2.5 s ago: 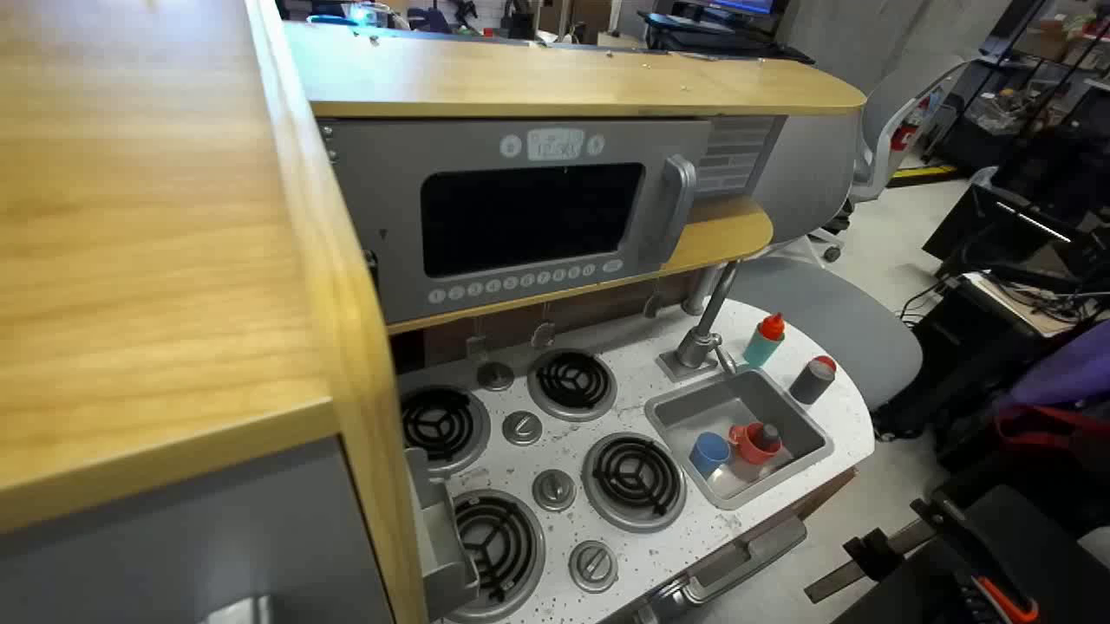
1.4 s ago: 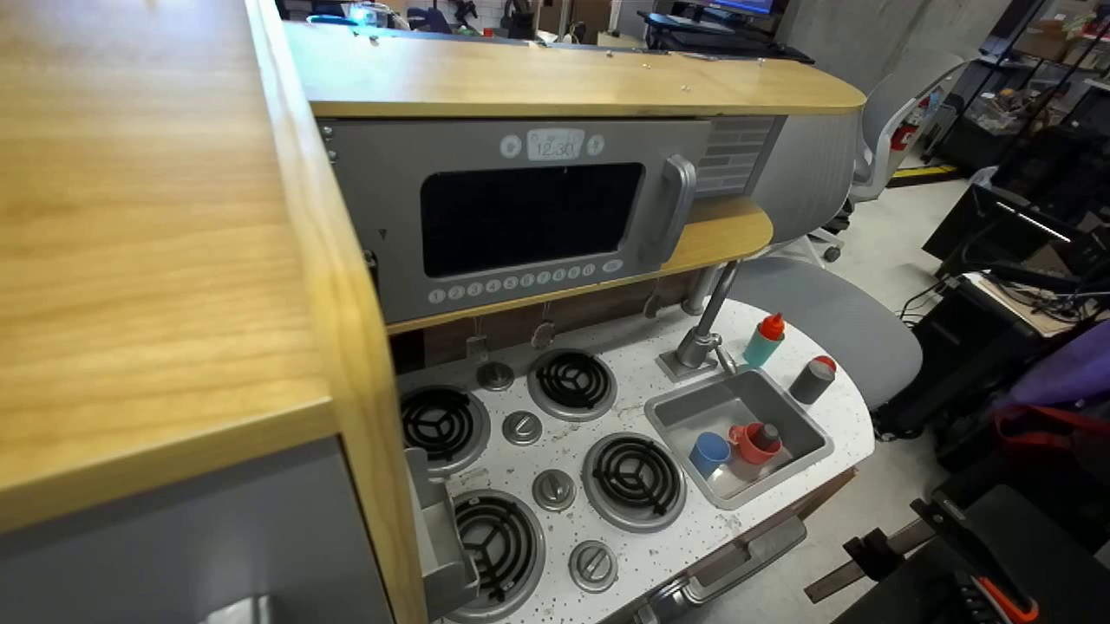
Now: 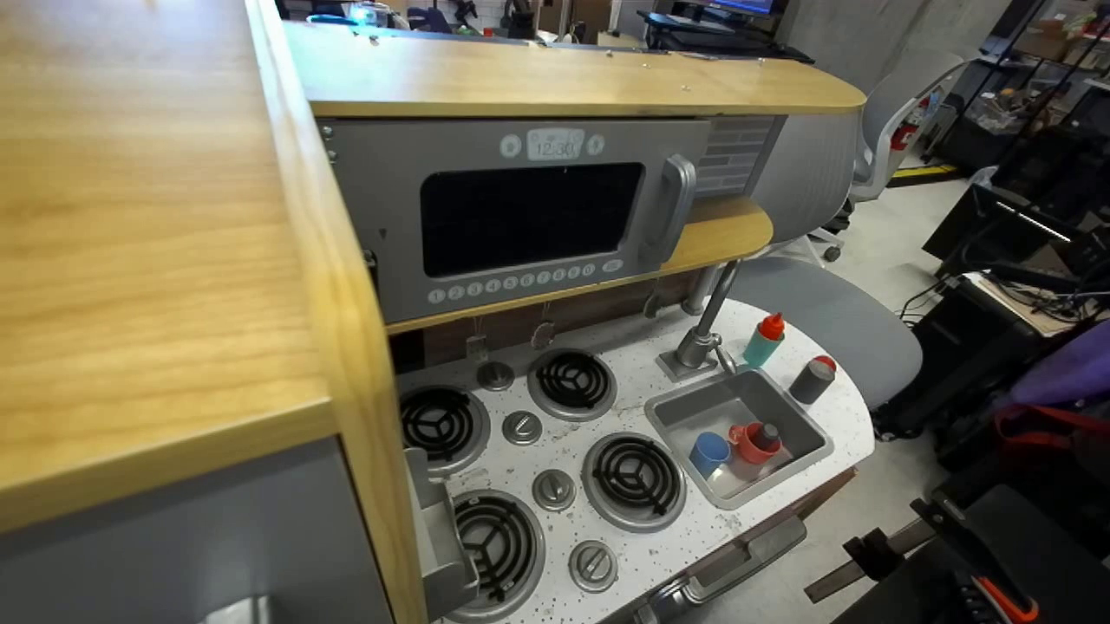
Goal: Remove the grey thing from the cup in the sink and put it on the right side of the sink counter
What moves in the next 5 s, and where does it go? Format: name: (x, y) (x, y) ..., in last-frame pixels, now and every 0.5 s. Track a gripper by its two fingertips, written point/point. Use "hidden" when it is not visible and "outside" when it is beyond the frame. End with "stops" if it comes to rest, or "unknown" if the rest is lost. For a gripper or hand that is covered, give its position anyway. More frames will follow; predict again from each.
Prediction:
gripper: outside (978, 233)/(953, 284) (904, 283)/(881, 328) (870, 323)/(850, 364) (845, 357)/(823, 394) (828, 389)/(805, 423) (819, 403)/(792, 434) (807, 411)/(778, 440) (797, 415)/(768, 444) (789, 420)/(761, 450) (786, 422)/(762, 447)

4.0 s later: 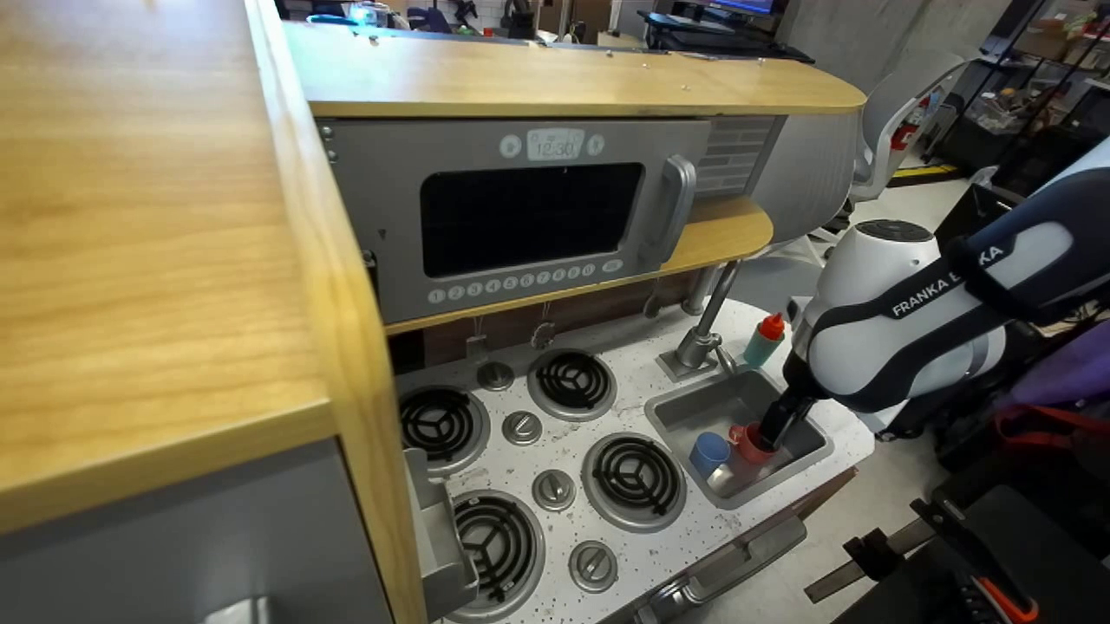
small grey shaker: (761, 442) (761, 442) (761, 442) (760, 442) (760, 438) (784, 421) (829, 403) (885, 389) (901, 384) (892, 393) (868, 400)
gripper: (797, 415)/(768, 444) (789, 420)/(761, 450) (786, 422)/(762, 447) (776, 434)/(767, 444) (773, 430)/(763, 440) (791, 420)/(781, 430) (845, 399)/(834, 408) (911, 383)/(897, 390) (930, 381)/(914, 386) (916, 391)/(900, 395) (889, 397)/(874, 401)

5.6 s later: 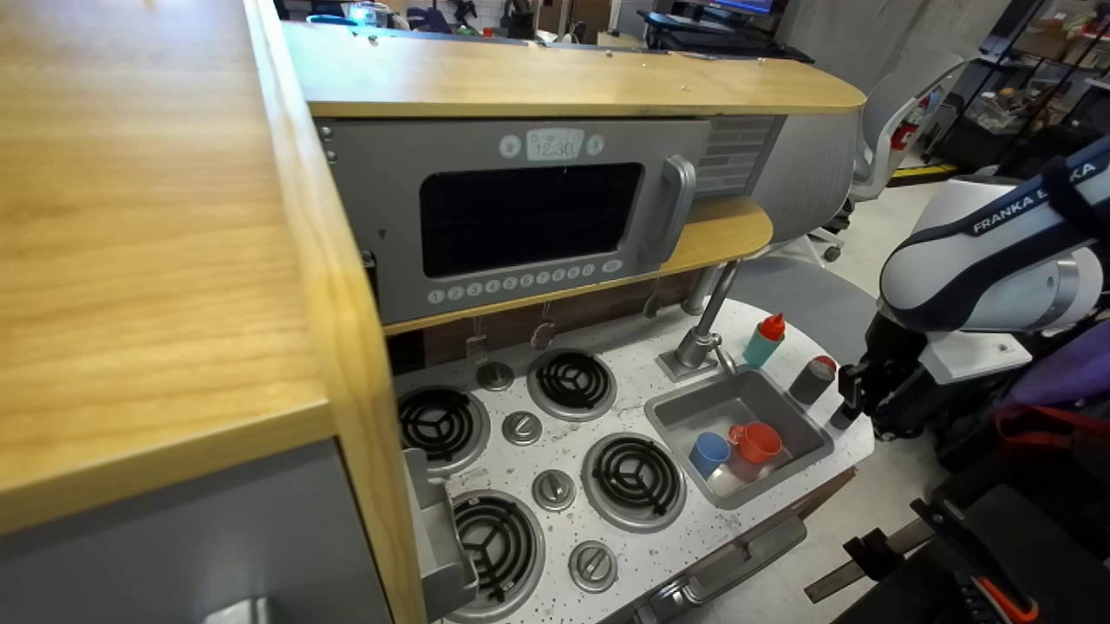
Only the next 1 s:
gripper: (865, 412)/(850, 416) (871, 405)/(842, 413) (900, 379)/(858, 392)

